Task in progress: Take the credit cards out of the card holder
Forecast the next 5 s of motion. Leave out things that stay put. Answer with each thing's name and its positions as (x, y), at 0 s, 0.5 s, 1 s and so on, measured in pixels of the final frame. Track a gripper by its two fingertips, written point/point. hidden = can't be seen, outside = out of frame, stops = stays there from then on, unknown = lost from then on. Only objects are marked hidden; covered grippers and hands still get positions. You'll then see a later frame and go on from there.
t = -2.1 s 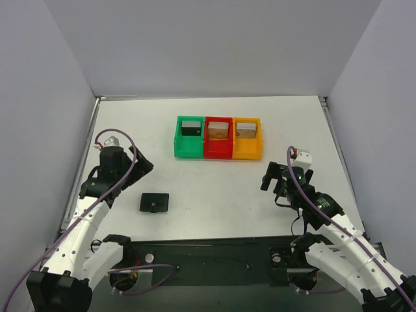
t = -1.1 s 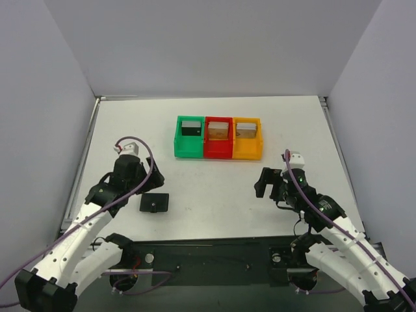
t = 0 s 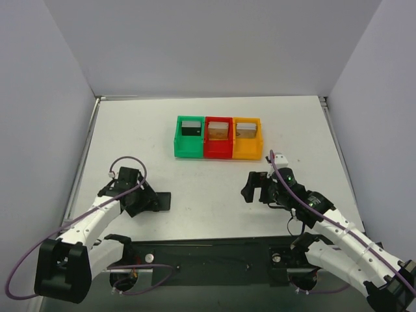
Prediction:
black card holder: (157, 201) (173, 199) (180, 199) (180, 199) (183, 200) (189, 203) (195, 206) stops
robot's left gripper: (142, 210)/(157, 198) (163, 211)/(175, 203) (159, 210)/(176, 198) (153, 193)/(167, 184) (158, 189)/(170, 182) (169, 196)/(177, 193) (181, 207)/(189, 205) (176, 205)/(189, 198) (179, 209)/(188, 205) (184, 208)/(190, 204) (184, 208)/(189, 205)
robot's right gripper: (242, 191)/(263, 191) (240, 192)/(260, 192) (237, 196)/(257, 195) (210, 202)/(229, 203) (184, 206)/(200, 209) (181, 198)/(195, 204) (193, 192)/(210, 195) (208, 197)/(226, 197) (198, 210)/(212, 209) (195, 210)/(205, 210) (201, 212)/(203, 212)

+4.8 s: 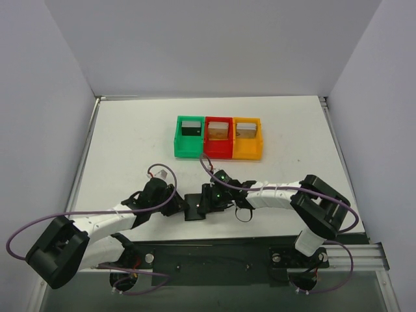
black card holder: (195, 207) (195, 207) (198, 208) (201, 211) (202, 211) (203, 212) (204, 210) (203, 208) (204, 210) (201, 207) (201, 207)
robot's left gripper: (184, 208)/(189, 205) (184, 208)/(190, 204) (183, 204)/(195, 197) (184, 209)/(195, 202) (186, 210)/(198, 204) (194, 213)/(202, 209) (193, 212)/(201, 209) (189, 204)/(200, 199) (183, 202)/(193, 196) (192, 200)/(200, 197) (193, 200)/(201, 198)
robot's right gripper: (199, 212)/(204, 212) (201, 212)/(202, 212) (204, 212)/(204, 212) (206, 213)/(207, 213) (205, 216)/(217, 215) (204, 215)/(213, 215) (210, 216)/(210, 216) (209, 211)/(209, 211) (212, 213)/(212, 213) (209, 211)/(209, 211) (208, 213)/(208, 213)

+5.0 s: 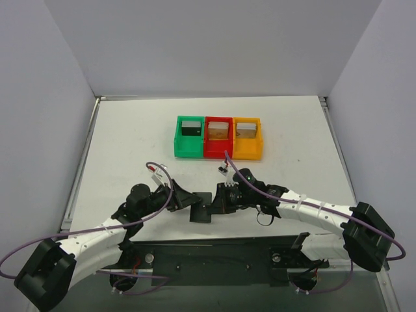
black card holder: (201, 207) (199, 206) (198, 206) (198, 200) (196, 198) stops
robot's left gripper: (193, 200)/(200, 198) (193, 200)/(201, 198) (197, 199)/(200, 198) (197, 195)/(198, 195) (195, 188)/(197, 187) (190, 190)/(193, 189) (194, 190)/(196, 189) stops
robot's right gripper: (208, 213)/(208, 213) (207, 211)/(207, 211) (206, 212)/(206, 212) (205, 204)/(214, 202) (206, 197)/(215, 194) (203, 194)/(213, 190) (197, 196)/(207, 192) (197, 196)/(203, 194) (197, 195)/(203, 193) stops

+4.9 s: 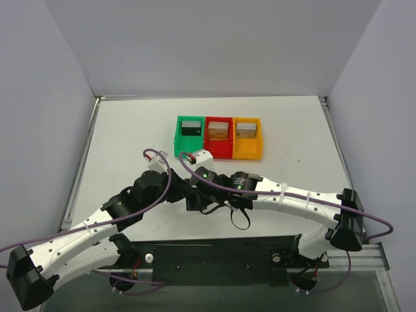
black card holder: (196, 195) (196, 194) (195, 194) (195, 193) (196, 193) (197, 192) (197, 192) (196, 192) (196, 193) (201, 193) (207, 192)
robot's left gripper: (194, 187)/(195, 186) (193, 186)/(195, 186) (192, 186)/(194, 185) (194, 184)/(196, 183) (194, 185)/(196, 184) (195, 185)/(197, 184) (194, 184)/(196, 183) (194, 184)/(196, 183) (193, 185)/(195, 184) (200, 183)/(201, 183) (208, 183)/(209, 183)
robot's right gripper: (200, 194)/(200, 194) (202, 194)/(202, 194) (208, 196)/(213, 194) (200, 194)/(209, 190) (201, 193)/(206, 190) (202, 192)/(203, 192) (202, 191)/(202, 191) (204, 190)/(204, 190) (214, 188)/(217, 187) (220, 188)/(232, 185) (218, 191)/(222, 190)

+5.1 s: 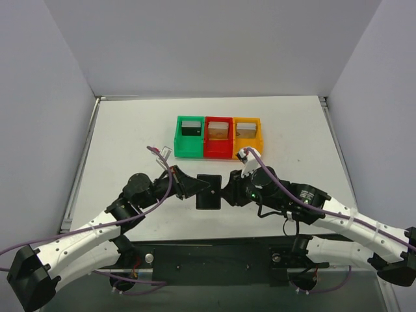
black card holder: (209, 192) (212, 192) (212, 191) (211, 191) (213, 192) (214, 193) (216, 195) (219, 196) (222, 195) (225, 193) (218, 192)
robot's left gripper: (208, 183)/(209, 183) (211, 183)/(211, 183) (211, 181)/(211, 181) (212, 182)/(211, 181) (210, 182)/(209, 182) (210, 183)/(209, 182) (210, 183)/(201, 185) (216, 186)/(212, 188) (215, 188)/(213, 189) stops
robot's right gripper: (221, 193)/(224, 191) (225, 195)/(231, 192) (224, 195)/(234, 190) (226, 187)/(232, 184) (222, 187)/(226, 185) (217, 188)/(217, 188) (222, 189)/(222, 189) (227, 189)/(227, 189) (234, 185)/(234, 185) stops

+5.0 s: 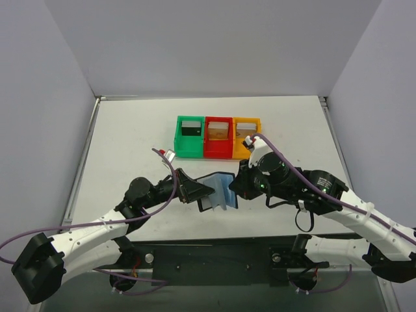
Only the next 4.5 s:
black card holder: (217, 192) (218, 192) (218, 192) (218, 193) (218, 194) (220, 199) (220, 204) (218, 202) stops
robot's left gripper: (212, 187)/(214, 189) (211, 188)/(213, 189) (210, 190)/(212, 191) (210, 190)/(211, 191) (211, 191)/(212, 191) (207, 198)/(208, 198) (207, 204)/(209, 204) (205, 200)/(208, 199) (192, 204)/(200, 202) (192, 202)/(198, 201)
robot's right gripper: (231, 186)/(231, 186) (231, 187)/(231, 187) (233, 186)/(233, 186) (235, 184)/(235, 184) (232, 188)/(232, 188) (234, 193)/(243, 192) (233, 198)/(243, 196) (229, 201)/(238, 199) (224, 200)/(234, 198) (214, 203)/(220, 202)

